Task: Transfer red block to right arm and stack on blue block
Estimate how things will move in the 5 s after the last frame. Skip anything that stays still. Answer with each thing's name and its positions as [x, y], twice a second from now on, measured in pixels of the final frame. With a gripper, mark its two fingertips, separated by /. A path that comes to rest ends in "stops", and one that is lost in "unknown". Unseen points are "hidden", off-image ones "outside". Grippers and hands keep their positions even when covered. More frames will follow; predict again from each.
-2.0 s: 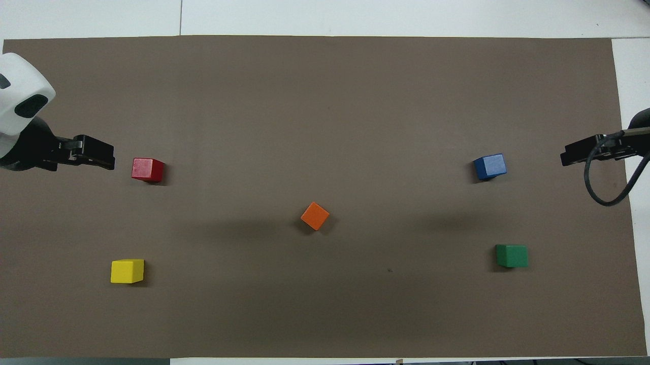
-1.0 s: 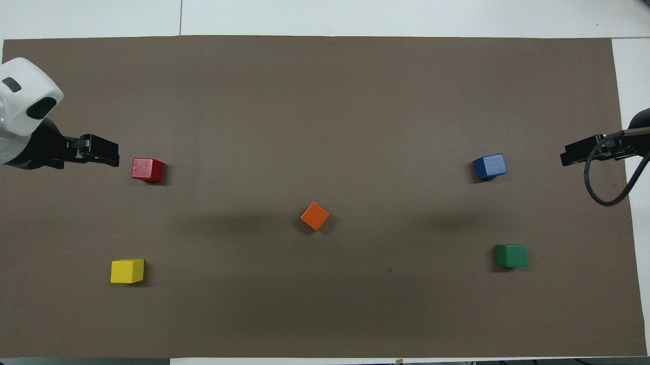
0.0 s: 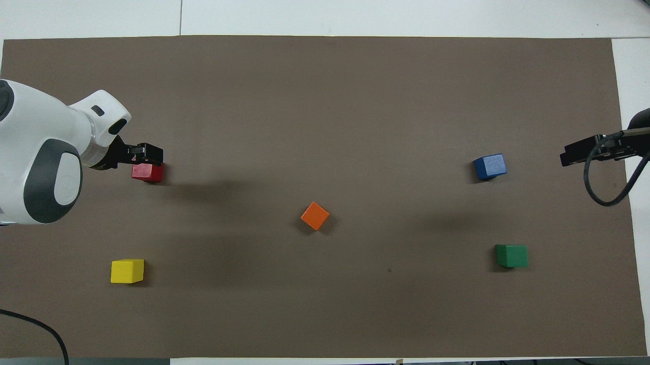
red block: [148, 170] [148, 170] [148, 170] [148, 170] [147, 170] [151, 169] [195, 163] [239, 157] [293, 165] [353, 180] [413, 196]
robot's left gripper: [157, 160]/[116, 162] [152, 158]/[113, 162] [160, 161]/[124, 165] [166, 162]/[130, 165] [161, 163]/[137, 166] [151, 159]/[130, 162] [183, 143]/[163, 156] [231, 140]/[217, 163] [306, 138]/[298, 166] [358, 153]/[357, 183] [414, 178]/[415, 209]
robot's right gripper: [614, 155]/[566, 160] [609, 151]/[560, 155] [602, 147]/[554, 148] [580, 143]/[534, 144] [577, 144]/[531, 144] [573, 145]/[527, 144] [542, 148]/[508, 144] [533, 169]/[528, 164] [512, 180]/[536, 170] [495, 184]/[539, 172] [469, 179]/[509, 165]

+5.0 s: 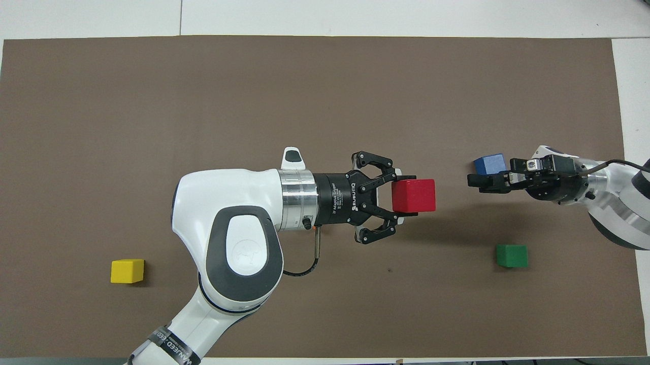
red block: [413, 196] [426, 199] [431, 199] [428, 196] [427, 195] [424, 190] [420, 184] [415, 177] [413, 173] [414, 169] [404, 159]
robot's left gripper: [414, 178]/[415, 209] [428, 185]/[431, 216] [427, 182]/[434, 211] [425, 179]/[431, 208] [424, 179]/[431, 207] [420, 173]/[428, 202] [415, 160]/[423, 189] [410, 157]/[418, 185] [409, 157]/[417, 185] [411, 153]/[419, 181] [400, 141]/[414, 190]
robot's right gripper: [469, 179]/[509, 165] [455, 176]/[491, 163] [435, 168]/[468, 155] [413, 164]/[443, 151] [408, 163]/[437, 149] [408, 163]/[436, 150] [407, 168]/[434, 157] [403, 170]/[428, 159] [405, 166]/[420, 159] [406, 162]/[421, 154] [401, 154]/[408, 145]

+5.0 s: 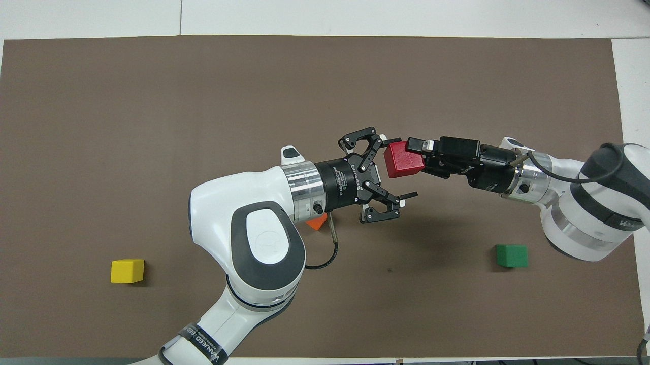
red block: [404, 159] [429, 162] [502, 154] [562, 156] [559, 153] [532, 145] [515, 158] [512, 163] [510, 163] [508, 162] [505, 161]
robot's left gripper: [400, 141]/[414, 190] [377, 125]/[392, 173] [327, 119]/[334, 165] [274, 147]/[262, 187] [225, 169]/[194, 196] [161, 179]/[120, 186] [129, 178]/[87, 180] [104, 168]/[55, 168] [125, 178]/[73, 180] [120, 185]/[65, 188] [118, 189]/[65, 194]
robot's right gripper: [401, 154]/[408, 145] [424, 155]/[421, 148] [505, 140]/[488, 136] [590, 143]/[563, 144] [574, 134]/[548, 135] [531, 131]/[507, 133] [518, 149]/[496, 152] [523, 153]/[500, 155] [519, 153]/[497, 156] [514, 151]/[493, 154] [512, 150]/[490, 152]

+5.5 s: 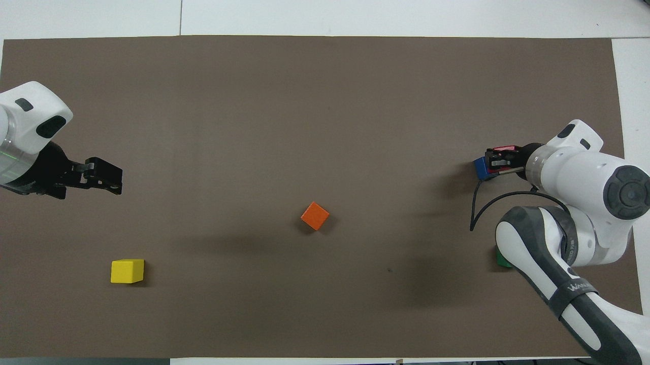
robot's right gripper: [511, 150]/[490, 152] [509, 150]/[487, 153] [509, 150]/[487, 153] [509, 150]/[487, 153] [509, 150]/[487, 153] [519, 150]/[481, 155] [522, 150]/[485, 155] [558, 157]/[515, 162] [619, 182]/[565, 186] [649, 184]/[593, 188] [645, 185]/[589, 190]

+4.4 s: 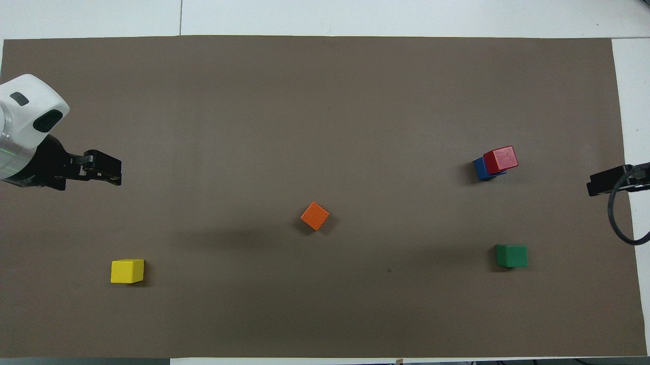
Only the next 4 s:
robot's right gripper: [649, 184]/[593, 189] [646, 185]/[590, 190] [641, 175]/[587, 180] outside/[605, 165] outside/[620, 169] outside/[639, 172] outside/[634, 170] outside/[622, 160] outside/[619, 163]

